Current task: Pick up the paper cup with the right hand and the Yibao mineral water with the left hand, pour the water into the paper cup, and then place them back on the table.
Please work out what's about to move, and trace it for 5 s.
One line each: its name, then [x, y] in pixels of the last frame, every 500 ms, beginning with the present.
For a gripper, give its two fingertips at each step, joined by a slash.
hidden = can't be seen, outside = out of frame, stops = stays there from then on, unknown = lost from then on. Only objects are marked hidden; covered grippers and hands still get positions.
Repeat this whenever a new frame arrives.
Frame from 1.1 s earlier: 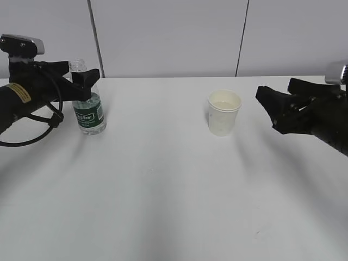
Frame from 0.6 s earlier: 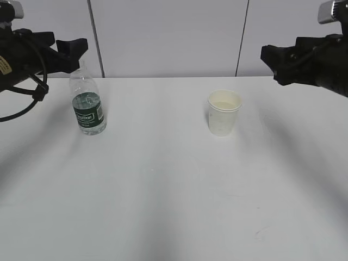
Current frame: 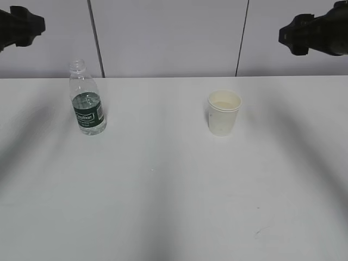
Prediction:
robot's left gripper: [12, 20]/[39, 21] outside/[4, 57] outside outside outside outside stops
robot's right gripper: [280, 37]/[312, 33] [305, 59]/[341, 58] [313, 108]/outside [309, 112]/[346, 110] outside outside outside outside outside outside outside

